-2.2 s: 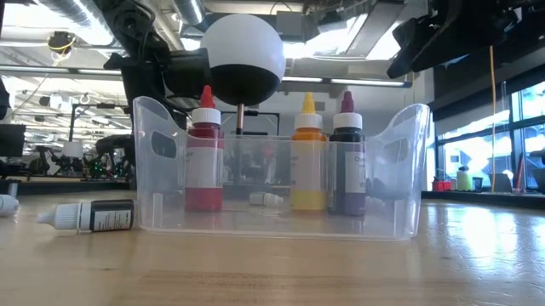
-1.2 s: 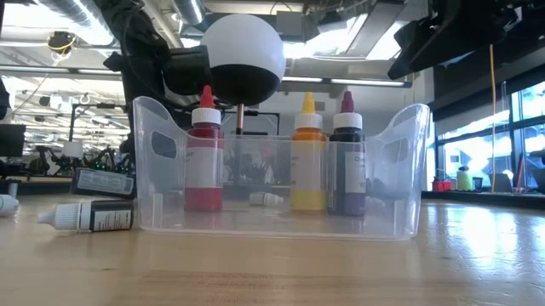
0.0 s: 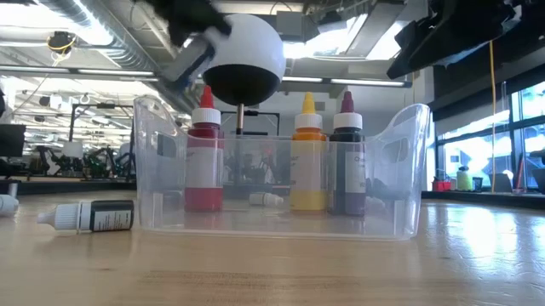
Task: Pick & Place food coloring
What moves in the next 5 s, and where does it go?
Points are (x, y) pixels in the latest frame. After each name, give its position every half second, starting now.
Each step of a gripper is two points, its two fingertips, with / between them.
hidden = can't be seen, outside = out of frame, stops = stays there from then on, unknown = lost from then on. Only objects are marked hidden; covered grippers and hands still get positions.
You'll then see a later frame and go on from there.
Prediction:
blue food coloring bottle: (193, 57) (238, 14) (269, 45) (271, 95) (272, 103) (271, 76) (246, 66) (244, 83) (250, 105) (257, 127) (266, 144)
robot's left gripper: (231, 30)/(231, 27) outside outside (291, 43)/(290, 39) (293, 53)/(292, 49) (288, 23)/(287, 19) (266, 0)/outside (279, 29)/(282, 26) (276, 54)/(280, 52) (273, 71)/(278, 69) (272, 82)/(278, 80)
robot's right gripper: (407, 67)/(389, 77) (404, 66)/(387, 75) (399, 62)/(384, 72) stops

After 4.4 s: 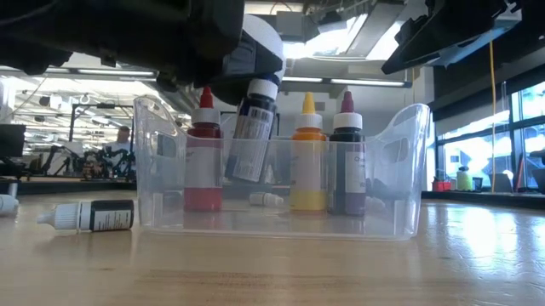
blue food coloring bottle: (255, 123) (264, 141) (271, 155) stops
robot's left gripper: (274, 67)/(279, 65) (272, 79)/(278, 77) (275, 95)/(280, 94) (275, 82)/(280, 80) (270, 39)/(276, 36) outside outside outside (235, 6)/(232, 0) (235, 9)/(233, 4) (235, 11)/(232, 5)
robot's right gripper: (399, 61)/(383, 72) (399, 61)/(384, 72) (399, 61)/(384, 72) (399, 61)/(383, 72) (399, 60)/(381, 68) (371, 54)/(361, 63) (353, 80)/(345, 86) (336, 121)/(330, 124) (338, 131)/(333, 135) (335, 136)/(333, 137) (336, 135)/(334, 136)

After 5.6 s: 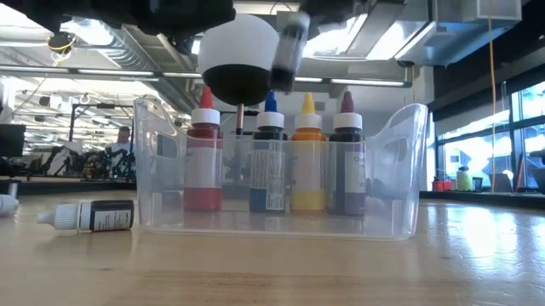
black food coloring bottle: (290, 47) (263, 23) (246, 74) (237, 120) (243, 142) (243, 151) stops
robot's left gripper: (235, 14)/(233, 8) (217, 3)/outside (214, 12)/(213, 7) (214, 12)/(213, 8) (214, 11)/(212, 6) (214, 11)/(212, 7) (212, 18)/(211, 14) (202, 20)/(199, 14) (205, 24)/(203, 16) (214, 53)/(212, 37) (209, 55)/(205, 34)
robot's right gripper: (303, 10)/(302, 13) outside (243, 32)/(241, 37) (240, 75)/(239, 77) (251, 95)/(249, 97) (254, 96)/(249, 99) (276, 29)/(271, 33) (379, 27)/(368, 34) (394, 97)/(385, 96) (371, 129)/(371, 128) (371, 130)/(372, 129)

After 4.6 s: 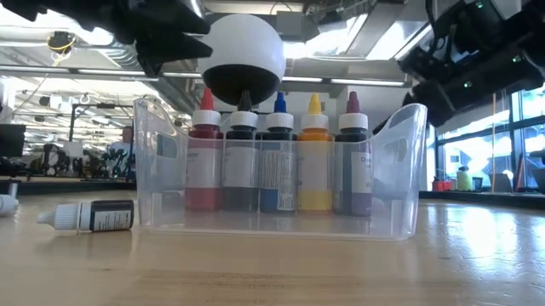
small white-capped dropper bottle: (3, 205) (3, 205) (3, 205) (3, 205) (3, 205) (3, 205) (4, 204) (4, 204) (50, 147) (169, 56) (225, 96)
robot's left gripper: (212, 51)/(209, 31) (206, 61)/(201, 41) (182, 77)/(174, 53) (74, 133)/(81, 113) (29, 168)/(49, 154) outside outside outside outside (197, 12)/outside (220, 146)/(217, 143)
robot's right gripper: (373, 134)/(374, 134) (373, 130)/(372, 130) (384, 122)/(378, 127) (389, 118)/(383, 126) (387, 123)/(382, 129) stops

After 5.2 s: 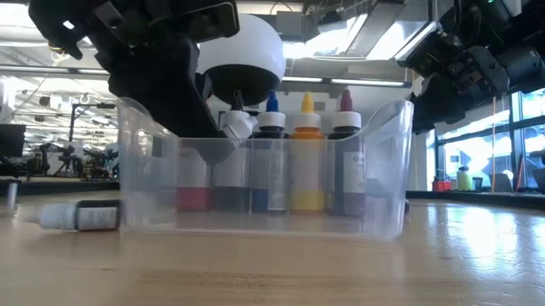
small white-capped dropper bottle: (232, 128) (236, 160) (239, 192) (242, 212) stops
small white-capped dropper bottle: (74, 216) (73, 216) (73, 217) (72, 217) (72, 217) (72, 217) (72, 217) (72, 217) (72, 217) (72, 217) (72, 195)
robot's left gripper: (223, 159)/(219, 157) (225, 155)/(220, 151) outside outside outside outside outside (75, 26)/outside (92, 139)/(39, 140) (104, 217)/(65, 232) (92, 224)/(75, 231)
robot's right gripper: (387, 126)/(381, 130) (392, 119)/(383, 127) (419, 124)/(397, 126) (414, 167)/(396, 165) (407, 168)/(389, 166) (404, 166)/(387, 164) stops

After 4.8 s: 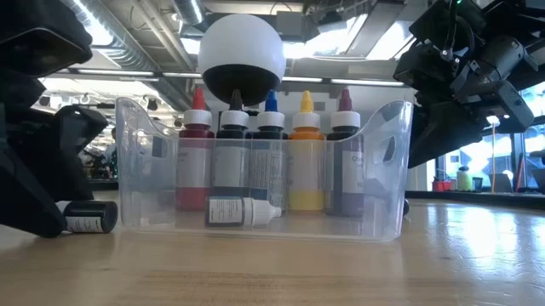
small white-capped dropper bottle: (72, 217) (71, 162) (158, 25) (201, 101) (204, 156) (197, 181) (189, 207) stops
small white-capped dropper bottle: (385, 207) (385, 207) (385, 207) (385, 207) (385, 207) (385, 207) (385, 207) (385, 207) (385, 207) (385, 207) (380, 191)
robot's left gripper: (98, 221)/(69, 233) (83, 168)/(62, 166) (185, 32)/(176, 21) (208, 110)/(202, 105) (214, 165)/(205, 165) (214, 165)/(206, 164) (244, 8)/outside outside outside stops
robot's right gripper: (403, 165)/(386, 163) (403, 165)/(386, 163) (403, 166)/(387, 164) (404, 166)/(386, 163) (408, 170)/(390, 166) (400, 164)/(382, 159) (404, 172)/(383, 166) (413, 206)/(388, 198) (406, 205)/(383, 197) (406, 218)/(383, 209) (399, 206)/(387, 202)

